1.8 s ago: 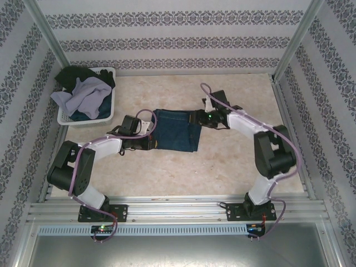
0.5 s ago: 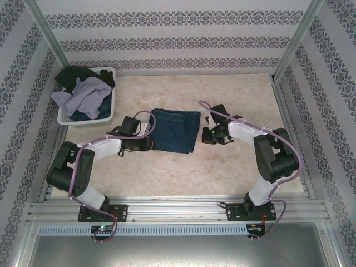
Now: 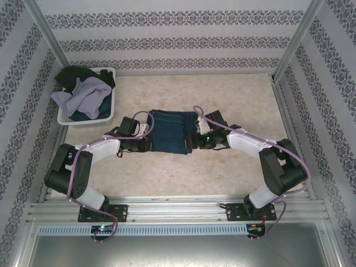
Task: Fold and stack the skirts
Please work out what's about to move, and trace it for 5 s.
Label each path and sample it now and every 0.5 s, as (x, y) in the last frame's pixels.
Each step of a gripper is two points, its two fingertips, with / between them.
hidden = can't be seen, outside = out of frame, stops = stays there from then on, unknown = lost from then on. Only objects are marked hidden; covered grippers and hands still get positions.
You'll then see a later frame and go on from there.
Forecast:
dark blue denim skirt: (172, 132) (172, 132) (174, 130) (176, 130) (176, 132) (176, 132) (198, 123) (225, 109) (233, 112) (233, 112) (244, 106)
robot's left gripper: (149, 147)/(150, 147) (150, 147)/(150, 147) (152, 144)/(153, 144) (155, 145)/(155, 145) (149, 146)/(161, 147) (121, 134)/(139, 126) (124, 139)/(141, 131) (118, 132)/(136, 123) stops
robot's right gripper: (187, 144)/(195, 145) (182, 149)/(186, 149) (191, 141)/(191, 141) (195, 141)/(196, 141) (194, 128)/(205, 128) (161, 133)/(170, 135) (191, 124)/(200, 128) (225, 106)/(234, 111) (225, 101)/(239, 105) (211, 119)/(224, 113) (230, 102)/(234, 101)

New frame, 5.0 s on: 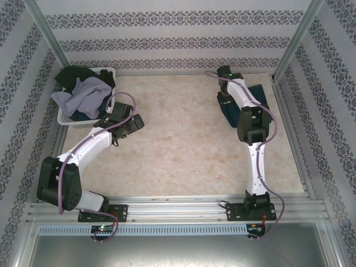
dark blue denim skirt: (244, 106) (251, 102) stops
lavender skirt: (83, 97) (83, 97) (83, 98) (102, 95) (171, 127) (172, 127) (171, 126) (172, 118) (173, 113) stops
robot's left gripper: (120, 131)/(138, 123) (108, 108)/(127, 99) (89, 101)/(101, 96) (106, 78)/(107, 78) (167, 122)/(168, 122) (165, 125)/(167, 125) (148, 125)/(166, 120) (128, 135)/(145, 128) (127, 146)/(141, 136) (133, 138)/(144, 133) (131, 144)/(140, 137)
robot's right gripper: (230, 103)/(234, 102) (226, 92)/(239, 88) (238, 82)/(260, 85) (244, 88)/(264, 96) (229, 95)/(248, 101) (208, 125)/(223, 131) (197, 146)/(206, 151) (198, 148)/(198, 148) (203, 111)/(221, 114) (207, 113)/(225, 118) (180, 130)/(193, 127)

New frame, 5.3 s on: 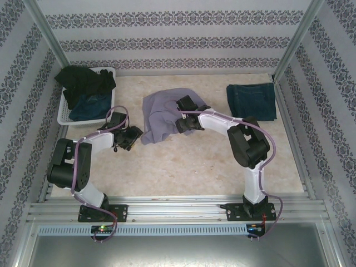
robot's left gripper: (134, 143)/(141, 135) (141, 142)/(146, 133) (143, 133)/(144, 133) (131, 127)/(132, 127) (127, 116)/(128, 116) (131, 127)/(132, 127) (134, 129)/(135, 129) (135, 129)/(135, 129) (136, 129)/(136, 129) (136, 130)/(137, 130) (126, 118)/(127, 117)
robot's right gripper: (182, 127)/(193, 122) (184, 125)/(191, 123) (191, 125)/(191, 125) (205, 109)/(206, 109) (201, 104)/(201, 104) (197, 106)/(202, 106) (209, 125)/(221, 130) (198, 129)/(206, 133) (195, 133)/(202, 136) (198, 135)/(200, 136) (211, 114)/(211, 114)

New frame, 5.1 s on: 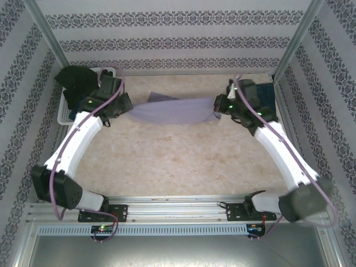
lavender skirt: (174, 109) (171, 90) (168, 73) (166, 85) (163, 116) (162, 139) (169, 127) (174, 115) (173, 115) (173, 119) (174, 122)
robot's left gripper: (124, 105)/(125, 105) (120, 53)/(120, 52) (117, 26)/(118, 26) (120, 132)/(121, 132) (122, 145)/(123, 145) (123, 148)/(123, 148) (131, 154)/(131, 154) (139, 113)/(139, 113) (113, 152)/(130, 142) (145, 141)/(161, 133) (128, 148)/(144, 137)
robot's right gripper: (217, 101)/(217, 102) (219, 56)/(220, 56) (213, 45)/(213, 45) (207, 130)/(207, 131) (209, 150)/(209, 150) (207, 145)/(208, 145) (206, 149)/(206, 149) (212, 124)/(212, 124) (213, 146)/(229, 154) (189, 133)/(204, 141) (200, 137)/(215, 146)

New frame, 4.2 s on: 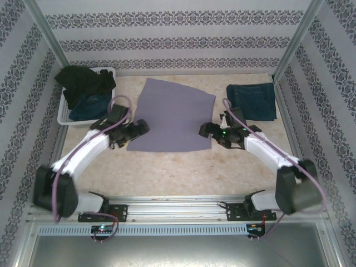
lavender skirt: (173, 118) (174, 120) (175, 123) (175, 125) (175, 125) (175, 125) (175, 125) (175, 125) (176, 125) (175, 122) (176, 116)
robot's left gripper: (129, 140)/(145, 130) (140, 147)/(156, 137) (120, 158)/(134, 145) (132, 161)/(136, 154) (135, 157)/(135, 156) (135, 156)/(135, 156) (135, 157)/(136, 157) (136, 157)/(136, 157) (136, 157)/(136, 156) (134, 151)/(134, 151) (138, 109)/(138, 108)
robot's right gripper: (201, 133)/(216, 141) (193, 137)/(207, 146) (203, 133)/(217, 143) (202, 134)/(217, 143) (211, 148)/(220, 157) (213, 153)/(217, 158) (212, 148)/(216, 152) (213, 149)/(217, 154) (215, 152)/(217, 155) (216, 148)/(216, 149) (218, 120)/(218, 120)

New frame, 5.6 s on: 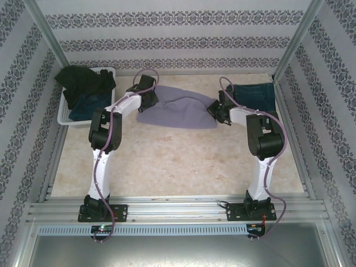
lavender skirt: (177, 108) (178, 123) (177, 123) (177, 120) (178, 133) (177, 142) (175, 139) (174, 137) stops
robot's left gripper: (150, 102)/(150, 102) (132, 138)/(132, 137) (141, 101)/(142, 101) (156, 96)/(157, 96) (146, 128)/(146, 128) (132, 127)/(132, 127) (133, 125)/(134, 124) (124, 124)/(137, 116) (143, 126)/(158, 116) (137, 148)/(152, 136) (130, 146)/(146, 136)
robot's right gripper: (211, 112)/(211, 112) (218, 137)/(218, 137) (219, 131)/(219, 131) (220, 122)/(220, 122) (216, 123)/(216, 123) (217, 121)/(217, 121) (216, 122)/(216, 122) (210, 110)/(215, 116) (191, 106)/(203, 114) (205, 119)/(218, 129) (207, 130)/(216, 136)

